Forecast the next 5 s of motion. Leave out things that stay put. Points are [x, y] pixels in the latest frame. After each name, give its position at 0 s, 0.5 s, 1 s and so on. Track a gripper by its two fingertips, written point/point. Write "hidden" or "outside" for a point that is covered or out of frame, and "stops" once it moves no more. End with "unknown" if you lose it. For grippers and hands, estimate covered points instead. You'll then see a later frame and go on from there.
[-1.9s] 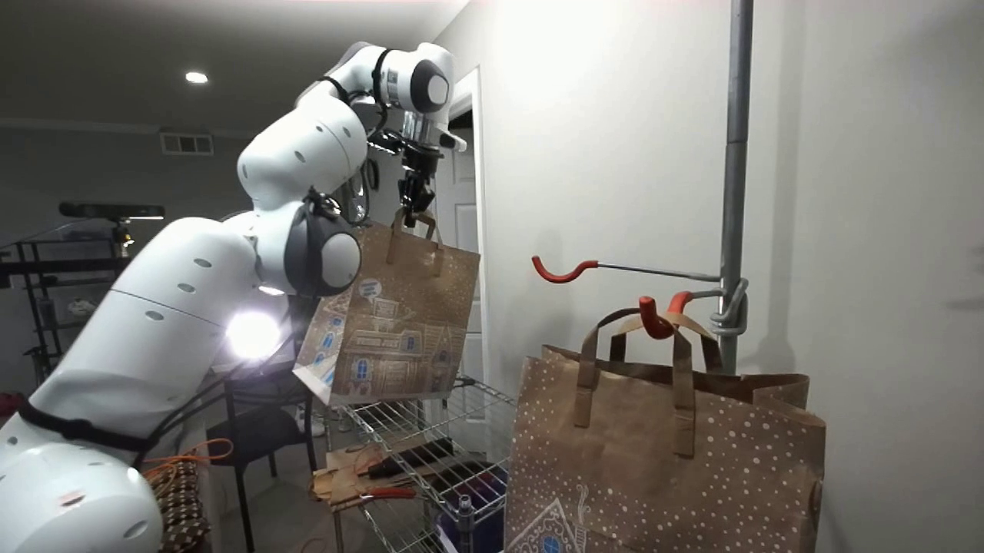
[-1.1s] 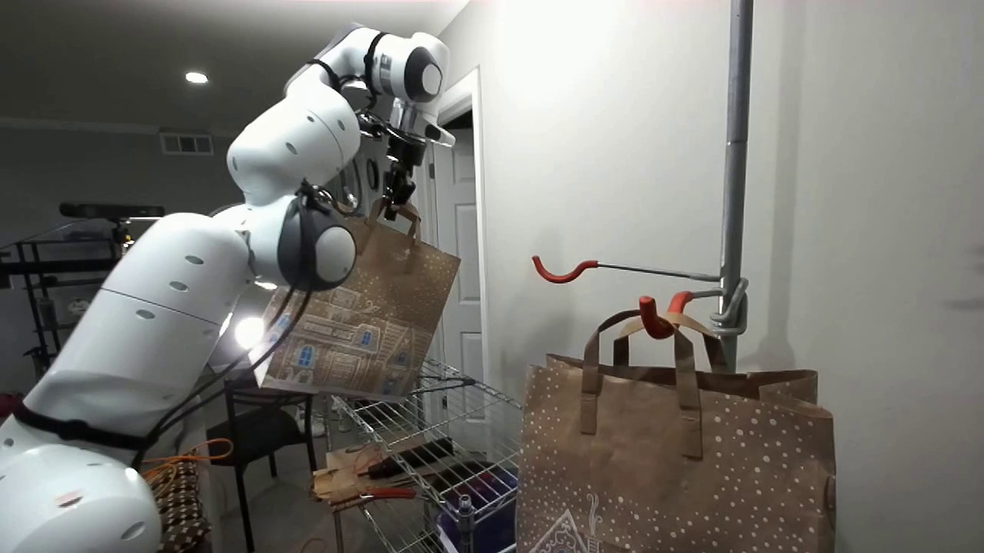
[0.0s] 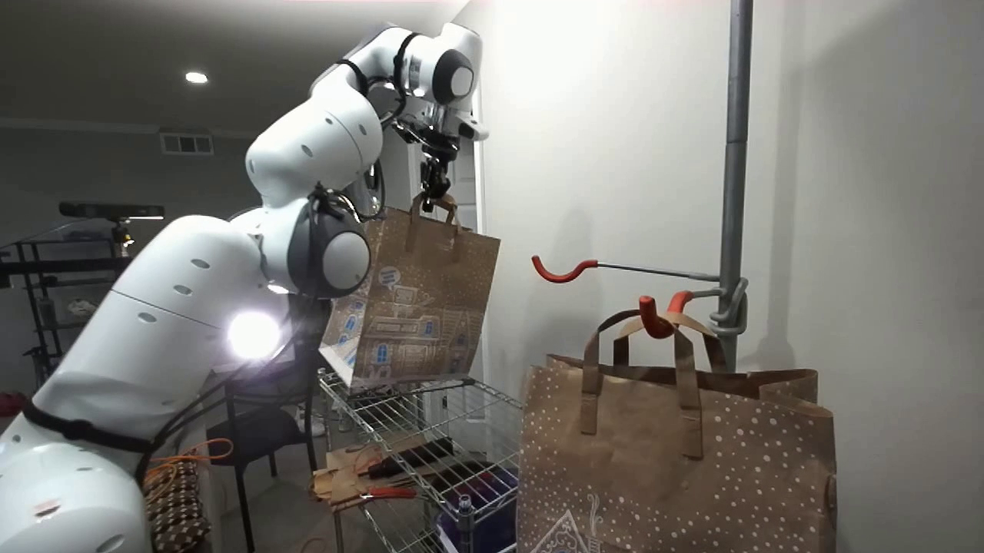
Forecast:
brown paper bag with house print: [412, 298] [387, 308] [363, 319] [350, 336] [344, 348] [337, 349] [360, 353] [406, 355] [422, 349] [404, 337] [387, 331]
gripper: [428, 212]/[428, 211] [409, 214]/[409, 214] [402, 220]/[402, 220] [403, 234]/[403, 234] [404, 240]/[404, 241] [389, 236]/[389, 237] [393, 236]/[393, 237] [441, 248]/[441, 248] [454, 236]/[454, 236] [429, 220]/[429, 220] [422, 219]/[421, 219]

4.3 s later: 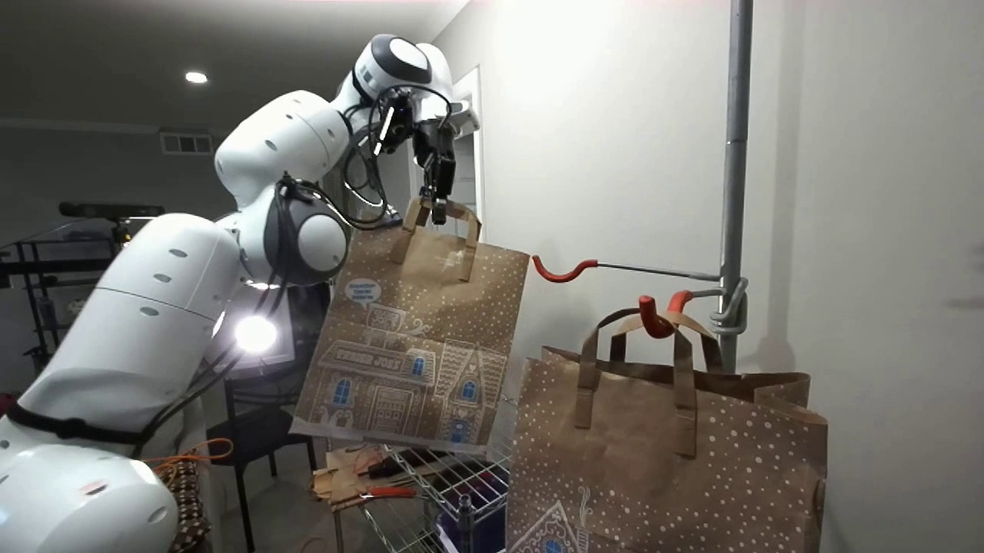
brown paper bag with house print: [409, 339] [393, 333] [405, 337] [442, 352] [455, 355] [480, 376] [500, 395] [491, 371] [497, 376] [505, 396] [519, 420]
gripper: [440, 223]/[440, 223] [417, 217]/[417, 217] [447, 231]/[447, 231] [484, 242]/[484, 243] [491, 244]/[491, 244] [509, 263]/[509, 263] [527, 274]/[526, 274] [520, 251]/[519, 252] [523, 255]/[523, 255] [543, 266]/[542, 266] [548, 269]/[537, 270]

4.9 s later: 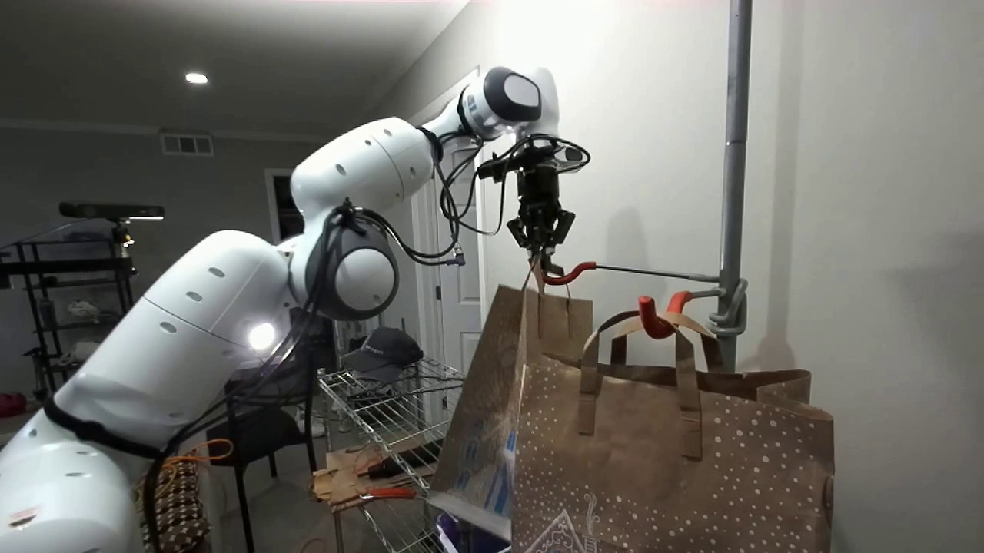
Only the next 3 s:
brown paper bag with house print: [517, 419] [532, 424] [541, 430] [555, 431] stops
gripper: [546, 269]/[538, 270] [534, 262]/[508, 264] [476, 226]/[442, 232] [421, 233]/[392, 240] stops

